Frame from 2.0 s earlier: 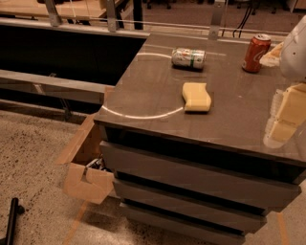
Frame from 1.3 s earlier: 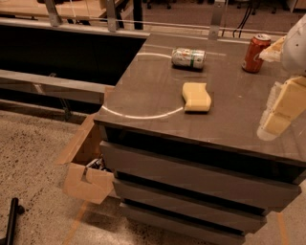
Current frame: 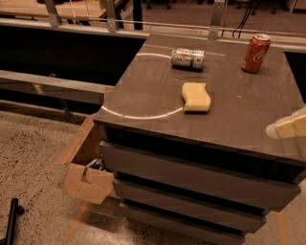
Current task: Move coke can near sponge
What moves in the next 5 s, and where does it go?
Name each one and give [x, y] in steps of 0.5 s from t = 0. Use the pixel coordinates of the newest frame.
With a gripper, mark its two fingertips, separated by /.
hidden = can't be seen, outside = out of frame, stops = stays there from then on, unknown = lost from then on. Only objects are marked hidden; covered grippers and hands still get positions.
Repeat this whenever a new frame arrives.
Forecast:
robot gripper: [269, 131]/[304, 76] [272, 119]/[304, 71] [267, 118]/[304, 71] [263, 99]/[304, 59] [260, 80]/[302, 47] [257, 66]/[299, 39] [257, 61]/[295, 37] [259, 61]/[297, 40] [259, 60]/[299, 41] [260, 58]/[301, 43] [263, 60]/[303, 47]

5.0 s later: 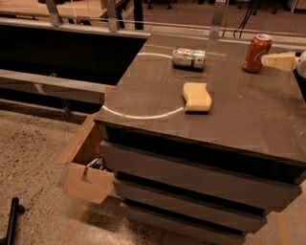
red coke can: [256, 53] [256, 53] [256, 53] [256, 53] [256, 53] [257, 53] [258, 53] [262, 52] [264, 50] [262, 60] [258, 65]
robot gripper: [263, 60]/[303, 47] [257, 61]/[295, 47] [250, 63]/[285, 46] [242, 63]/[275, 45] [237, 60]/[265, 43] [240, 56]/[258, 45] [244, 55]/[254, 46] [248, 54]/[258, 46] [250, 53]/[260, 43] [247, 62]/[258, 52] [243, 67]/[254, 56]

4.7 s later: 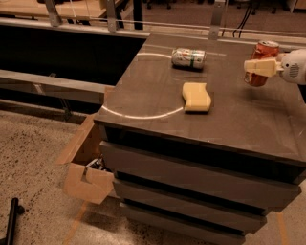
red coke can: [262, 64] [256, 66] [250, 68] [243, 71] [232, 77] [226, 80] [223, 82] [221, 84] stops
robot gripper: [246, 66]/[258, 55] [241, 68]/[252, 57] [235, 71]/[247, 59] [228, 75]/[239, 62] [219, 81]/[229, 68] [211, 86]/[222, 72] [208, 88]/[219, 74] [207, 89]/[218, 75] [207, 91]/[217, 76] [207, 96]/[223, 71] [214, 101]/[240, 67]

